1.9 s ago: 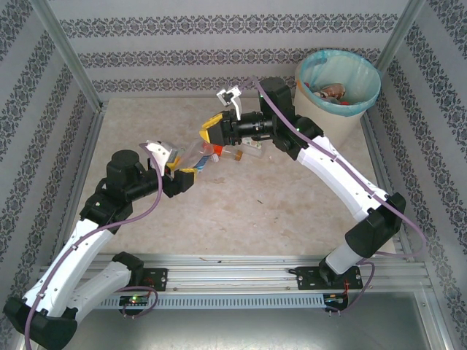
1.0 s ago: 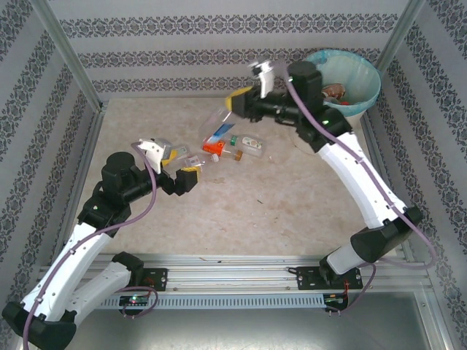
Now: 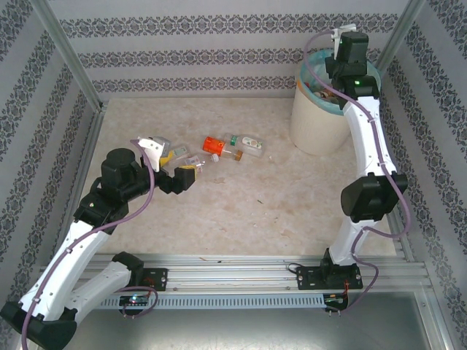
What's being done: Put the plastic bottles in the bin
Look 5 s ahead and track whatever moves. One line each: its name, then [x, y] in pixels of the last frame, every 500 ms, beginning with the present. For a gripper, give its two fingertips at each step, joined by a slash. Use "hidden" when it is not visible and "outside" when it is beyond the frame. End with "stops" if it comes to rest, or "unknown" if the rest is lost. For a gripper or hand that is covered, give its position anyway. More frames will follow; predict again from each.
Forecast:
clear bottle with blue label and blue cap: [325, 74] [333, 76] [334, 77] [336, 81] [338, 85] hidden hidden [339, 87] hidden hidden [339, 87]
clear bottle with red-and-white label: [191, 168] [191, 168] [191, 168] [191, 168] [191, 168] [191, 168] [191, 168] [192, 170] [194, 168] [196, 161] [200, 144]
robot's left gripper: [174, 155]/[196, 168] [173, 155]/[195, 167] [172, 157]/[194, 169] [171, 159]/[194, 170] [164, 161]/[189, 170] [170, 157]/[191, 165] [173, 164]/[192, 172] [174, 182]/[191, 190] [178, 183]/[191, 188] [177, 175]/[189, 182] [179, 164]/[190, 173]
robot's right gripper: [344, 56]/[352, 55] [347, 70]/[365, 68] [345, 72]/[360, 71] [347, 84]/[357, 85] [342, 76]/[355, 77] [313, 80]/[329, 79] [292, 108]/[307, 106] [286, 107]/[301, 104] [285, 103]/[300, 101] [272, 102]/[286, 98] [236, 105]/[247, 100]

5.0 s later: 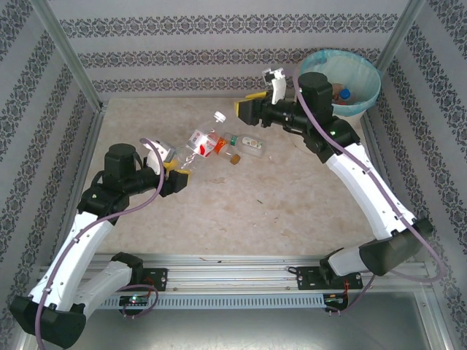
clear bottle with red-and-white label: [200, 144] [200, 142] [221, 129] [274, 100] [316, 77] hidden hidden hidden hidden [328, 85] [328, 85]
robot's left gripper: [179, 164]/[190, 173] [182, 161]/[192, 171] [179, 157]/[191, 170] [161, 151]/[185, 169] [157, 150]/[182, 166] [153, 152]/[179, 165] [152, 153]/[178, 165] [153, 154]/[179, 165] [148, 151]/[176, 157] [161, 148]/[184, 154] [167, 152]/[183, 158]
robot's right gripper: [236, 105]/[246, 100] [218, 106]/[226, 104] [211, 106]/[215, 105] [273, 53]/[281, 50] [316, 32]/[325, 28] [325, 33]/[334, 29] [314, 75]/[333, 66] [328, 68]/[342, 65] [312, 63]/[328, 60] [265, 105]/[280, 96] [265, 113]/[281, 105]

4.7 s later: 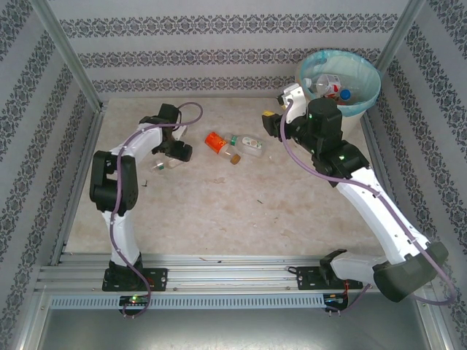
small clear bottle with pale label: [171, 158] [173, 161] [175, 156] [177, 138] [180, 128] [182, 125] [200, 116] [247, 99] [300, 92] [324, 90] [328, 92]
robot's left gripper: [165, 151]/[185, 157] [169, 155]/[184, 160] [173, 156]/[186, 160] [171, 141]/[183, 145] [173, 130]/[185, 139] [178, 130]/[191, 140] [172, 127]/[193, 144] [163, 129]/[189, 149] stops
robot's right gripper: [265, 113]/[281, 105] [264, 114]/[279, 106] [262, 115]/[278, 107] [256, 112]/[272, 104] [202, 115]/[217, 106] [184, 121]/[199, 114] [184, 122]/[194, 116] [282, 55]/[300, 49] [319, 49]/[339, 45] [325, 80]/[342, 79] [327, 87]/[343, 87]

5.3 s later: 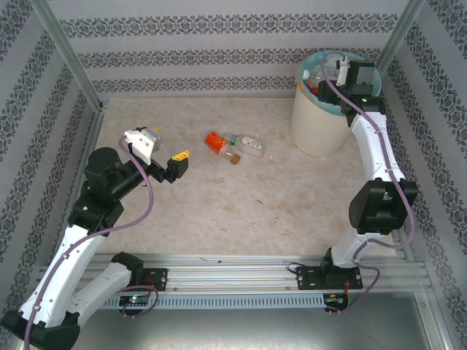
bottle with orange label: [223, 147] [223, 147] [223, 147] [223, 147] [223, 147] [223, 147] [216, 145] [194, 140] [182, 143] [179, 145] [175, 142]
robot's left gripper: [162, 132]/[188, 151] [162, 132]/[188, 151] [163, 134]/[190, 146] [165, 153]/[190, 156] [162, 159]/[188, 161] [162, 159]/[188, 161] [159, 155]/[186, 156] [155, 145]/[176, 135] [165, 141]/[180, 130] [169, 135]/[176, 128] [156, 132]/[159, 124]
robot's right gripper: [324, 87]/[343, 88] [332, 73]/[346, 74] [301, 83]/[318, 82] [228, 130]/[242, 124] [225, 155]/[239, 150] [228, 162]/[238, 158] [227, 162]/[233, 159] [208, 149]/[213, 146] [196, 160]/[198, 158] [192, 158]/[198, 152] [185, 148]/[190, 144]

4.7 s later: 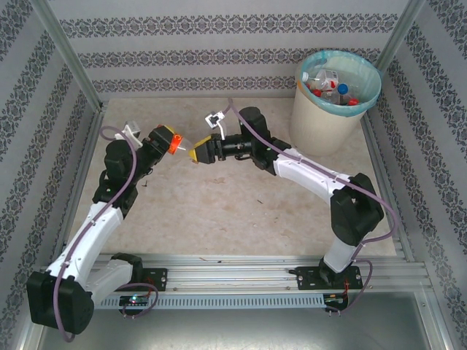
bottle with orange label: [178, 144] [173, 140] [167, 137] [162, 134] [161, 133] [178, 121] [268, 60] [343, 79] hidden hidden [353, 82]
robot's left gripper: [166, 137]/[171, 129] [154, 131]/[157, 123] [149, 132]/[150, 123] [149, 130]/[149, 121] [147, 130]/[147, 121] [145, 132]/[146, 118] [140, 135]/[147, 123] [160, 132]/[173, 123] [163, 137]/[178, 129] stops
robot's right gripper: [190, 154]/[195, 148] [186, 144]/[189, 141] [182, 138]/[185, 136] [179, 137]/[181, 135] [178, 138]/[179, 137] [182, 133]/[184, 133] [271, 72]/[280, 72] [342, 79]/[355, 80] [355, 84]/[367, 84] [356, 92]/[367, 92] [353, 91]/[364, 92]

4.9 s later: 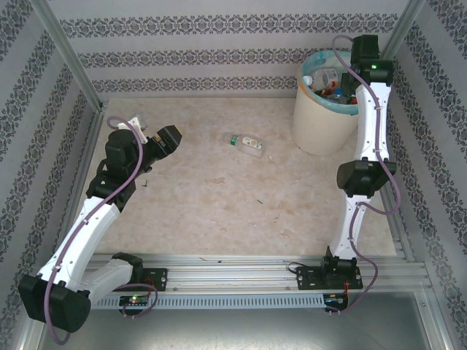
clear bottle with green neck band: [246, 144] [246, 144] [246, 144] [246, 144] [246, 144] [246, 144] [246, 144] [246, 144] [246, 147] [245, 133] [304, 44]
robot's left gripper: [164, 138]/[179, 130] [164, 140]/[179, 132] [165, 141]/[179, 132] [164, 143]/[179, 135] [163, 144]/[178, 135] [163, 144]/[178, 135] [163, 153]/[179, 145] [161, 159]/[179, 151] [160, 160]/[178, 152] [160, 160]/[178, 152] [187, 150]/[206, 148]
robot's right gripper: [354, 92]/[365, 92] [341, 92]/[359, 95] [339, 81]/[360, 85] [344, 92]/[351, 93] [341, 87]/[349, 89] [308, 74]/[321, 74] [240, 128]/[254, 121] [240, 144]/[254, 134] [243, 152]/[254, 143] [244, 141]/[252, 136] [295, 60]/[310, 58]

